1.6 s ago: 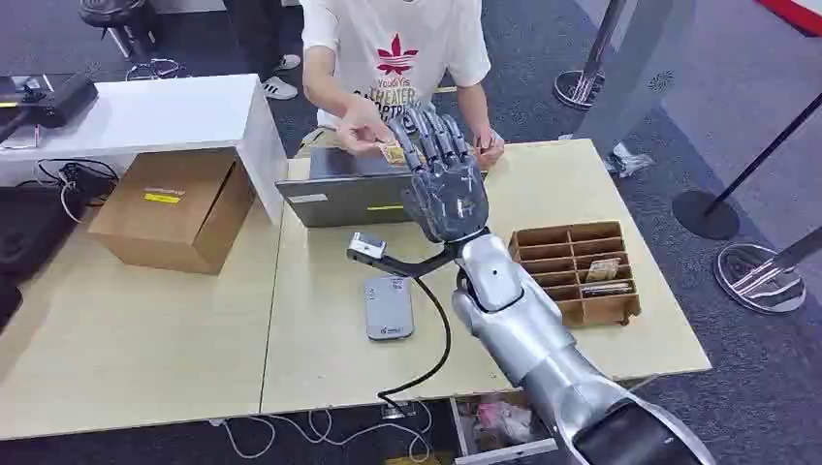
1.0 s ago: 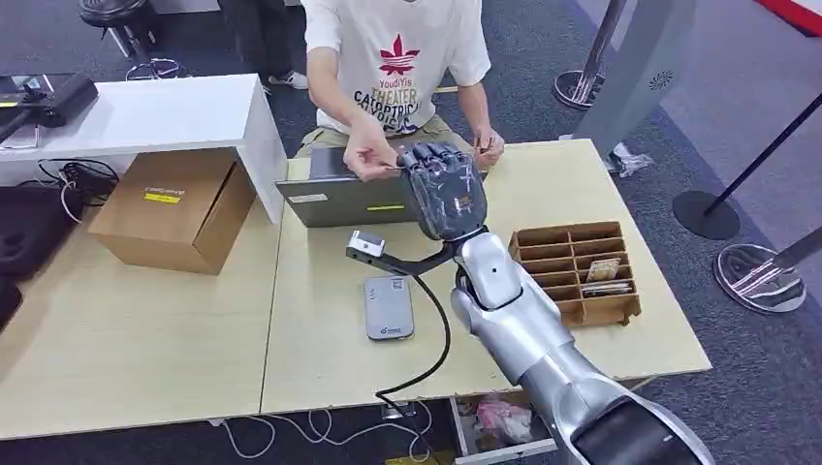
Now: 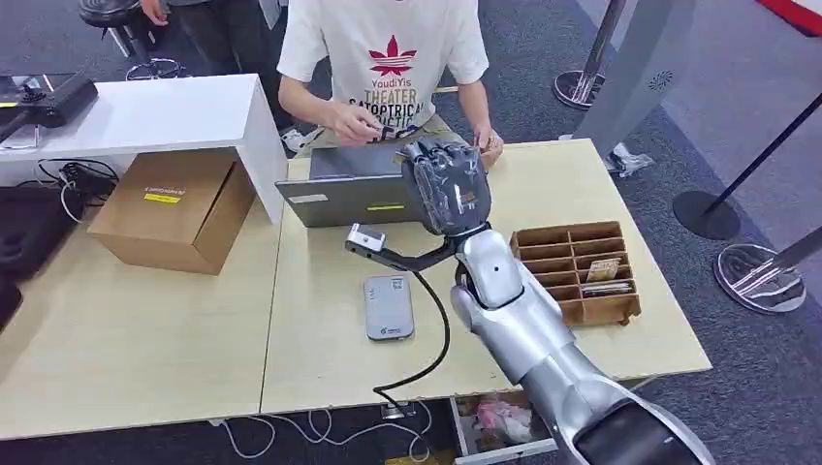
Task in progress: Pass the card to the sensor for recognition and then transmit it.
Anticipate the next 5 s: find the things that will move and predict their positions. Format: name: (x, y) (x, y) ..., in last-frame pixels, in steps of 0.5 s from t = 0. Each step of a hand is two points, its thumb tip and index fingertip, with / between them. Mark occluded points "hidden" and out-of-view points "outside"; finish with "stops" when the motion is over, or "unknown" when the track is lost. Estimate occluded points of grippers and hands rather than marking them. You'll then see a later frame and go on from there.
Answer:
tan printed card: (406, 158) (395, 176) (383, 196) (370, 221) (367, 252) (375, 277) (384, 290) (393, 286) (397, 279) (390, 288) (390, 293)
robot hand: (407, 168)/(402, 152) (398, 183)/(395, 166) (386, 201)/(385, 184) (372, 225)/(372, 207) (367, 255)/(366, 237) (374, 281)/(372, 263) (383, 295)/(382, 277) (392, 292)/(390, 275) (396, 285)/(392, 267) (390, 293)/(388, 276) (390, 297)/(388, 281)
seated person's left hand (image left): (380, 126)/(375, 135) (380, 109)/(377, 123) (381, 100)/(379, 116) (383, 104)/(380, 117) (384, 105)/(381, 117) (383, 104)/(381, 117) (383, 103)/(380, 116) (382, 103)/(377, 117) (370, 111)/(366, 124) (342, 126)/(344, 138) (321, 142)/(318, 156)
seated person's right hand (image right): (480, 145)/(483, 157) (419, 117)/(416, 132) (384, 101)/(377, 117) (388, 104)/(380, 118) (390, 105)/(381, 118) (390, 105)/(382, 118) (390, 105)/(382, 118) (390, 106)/(381, 117) (404, 111)/(397, 121) (441, 118)/(437, 128) (472, 136)/(471, 147)
bystander's left hand (image left): (166, 14)/(163, 24) (174, 16)/(173, 27) (168, 23)/(168, 35) (142, 39)/(142, 50) (133, 57)/(130, 68) outside outside outside outside outside outside
bystander's right hand (image right): outside outside outside (225, 13)/(230, 22) (231, 20)/(236, 30) (233, 45)/(241, 54) (196, 61)/(210, 72) (145, 63)/(165, 77) (148, 74)/(171, 88) stops

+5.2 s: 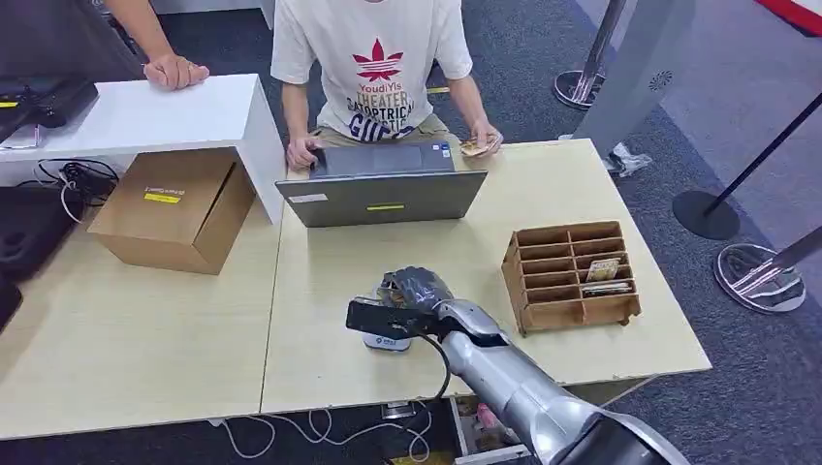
tan printed card: (390, 294) (385, 285) (376, 236) (369, 201) (376, 173) (394, 152) (413, 137) (415, 132) (414, 131) (408, 116) (395, 98)
robot hand: (390, 298)/(388, 281) (385, 290)/(383, 274) (377, 239)/(379, 219) (375, 201)/(378, 179) (383, 174)/(385, 153) (398, 157)/(398, 138) (413, 145)/(411, 127) (415, 144)/(413, 118) (416, 145)/(413, 110) (409, 154)/(413, 94) (397, 167)/(423, 74)
seated person's left hand (image left): (320, 145)/(313, 159) (322, 144)/(315, 159) (322, 144)/(315, 159) (322, 144)/(315, 159) (322, 145)/(314, 160) (326, 139)/(318, 152) (350, 118)/(344, 132) (378, 114)/(374, 128) (395, 120)/(394, 134) (401, 112)/(403, 126) (392, 94)/(399, 107)
seated person's right hand (image right): (477, 141)/(478, 153) (478, 144)/(477, 155) (478, 144)/(477, 155) (478, 144)/(477, 155) (479, 142)/(479, 155) (483, 141)/(484, 155) (488, 141)/(491, 155) (489, 140)/(493, 154) (490, 140)/(494, 154) (492, 137)/(496, 151) outside
bystander's right hand (image right): (148, 74)/(171, 89) (148, 74)/(171, 89) (148, 74)/(171, 89) (148, 74)/(171, 89) (148, 74)/(171, 89) (148, 74)/(171, 89) (148, 74)/(171, 88) (147, 63)/(166, 75) (147, 48)/(160, 60) (135, 54)/(147, 62) (150, 65)/(163, 69)

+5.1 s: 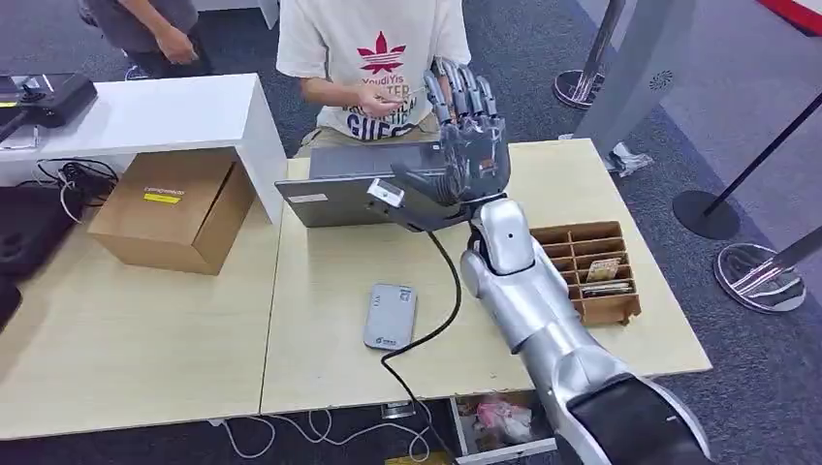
robot hand: (397, 167)/(428, 73) (447, 157)/(495, 84) (492, 182)/(545, 122) (516, 202)/(569, 145) (538, 227)/(578, 164) (566, 232)/(608, 168) (574, 230)/(615, 165) (577, 229)/(617, 164) (567, 239)/(595, 169) (552, 236)/(595, 168) (540, 247)/(584, 180)
seated person's left hand (image left): (392, 94)/(399, 107) (384, 95)/(384, 113) (380, 100)/(383, 113) (378, 103)/(392, 114) (381, 95)/(392, 110) (379, 96)/(389, 110) (379, 94)/(390, 109) (380, 93)/(390, 109) (384, 97)/(388, 114) stops
seated person's right hand (image right): outside (401, 101)/(394, 121) (392, 95)/(388, 121) (389, 94)/(380, 109) (387, 90)/(376, 107) (384, 89)/(376, 112) (384, 87)/(377, 108) (385, 86)/(379, 107) (388, 88)/(386, 113) (392, 89)/(390, 115) (394, 92)/(390, 117)
bystander's right hand (image right): (171, 58)/(184, 63) (232, 22)/(242, 28) outside outside outside outside outside outside outside outside outside

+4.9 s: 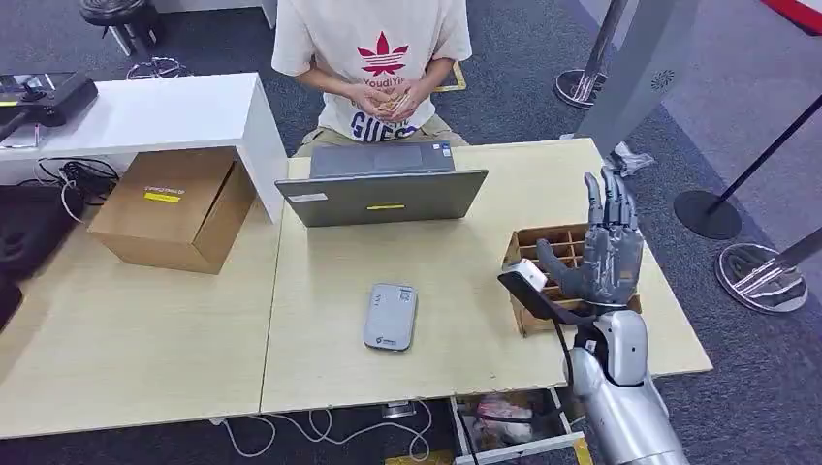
robot hand: (541, 241)/(588, 176) (538, 267)/(569, 197) (550, 271)/(570, 201) (563, 277)/(574, 206) (575, 286)/(585, 214) (585, 292)/(594, 220) (585, 289)/(595, 219) (575, 282)/(583, 212) (557, 274)/(563, 204) (553, 275)/(561, 205) (560, 282)/(571, 213)
seated person's right hand (image right): (394, 91)/(390, 117) (394, 94)/(388, 118) (390, 92)/(381, 116) (387, 91)/(376, 114) stops

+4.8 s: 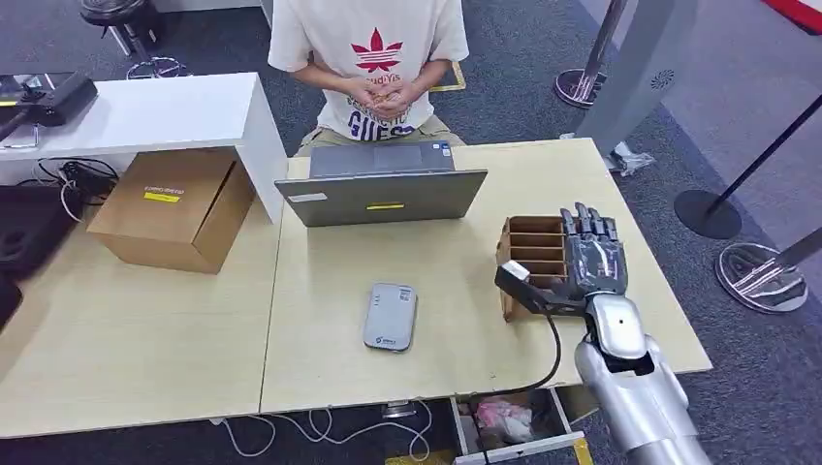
robot hand: (556, 281)/(565, 212) (567, 283)/(579, 214) (576, 285)/(592, 216) (584, 286)/(601, 217) (590, 282)/(603, 222) (590, 277)/(599, 232) (586, 277)/(594, 239) (576, 270)/(582, 245) (561, 261)/(566, 236) (554, 260)/(561, 217) (558, 266)/(568, 206)
seated person's right hand (image right): (388, 87)/(376, 109) (388, 87)/(376, 109) (388, 87)/(377, 109) (390, 87)/(380, 110) (391, 88)/(382, 109) (391, 88)/(381, 108) (391, 87)/(381, 107) (390, 86)/(381, 107) (390, 86)/(381, 107) (390, 86)/(381, 107) (415, 100)/(411, 119)

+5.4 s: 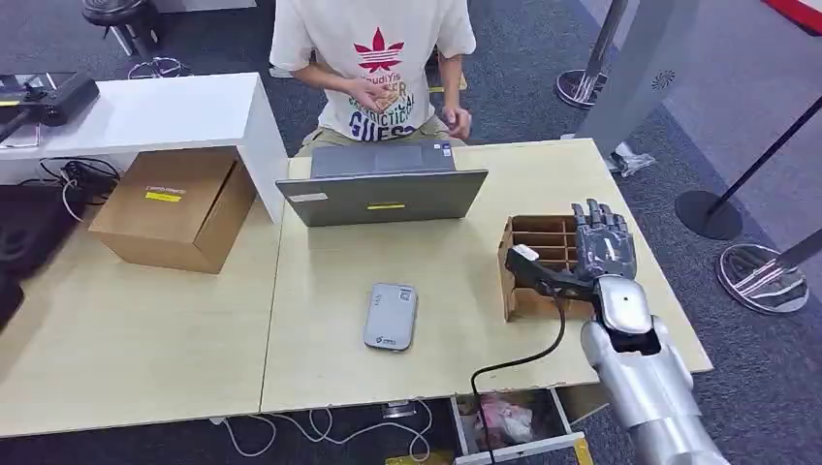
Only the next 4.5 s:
brown slotted organizer: (561, 267) (567, 270) (573, 272) (577, 274) (577, 274) (577, 274) (577, 273) (576, 269) stops
robot hand: (566, 271)/(577, 206) (571, 271)/(583, 203) (576, 270)/(590, 200) (581, 274)/(594, 205) (593, 284)/(607, 218) (605, 290)/(621, 223) (609, 289)/(625, 226) (612, 285)/(625, 234) (614, 281)/(626, 242) (615, 279)/(627, 248)

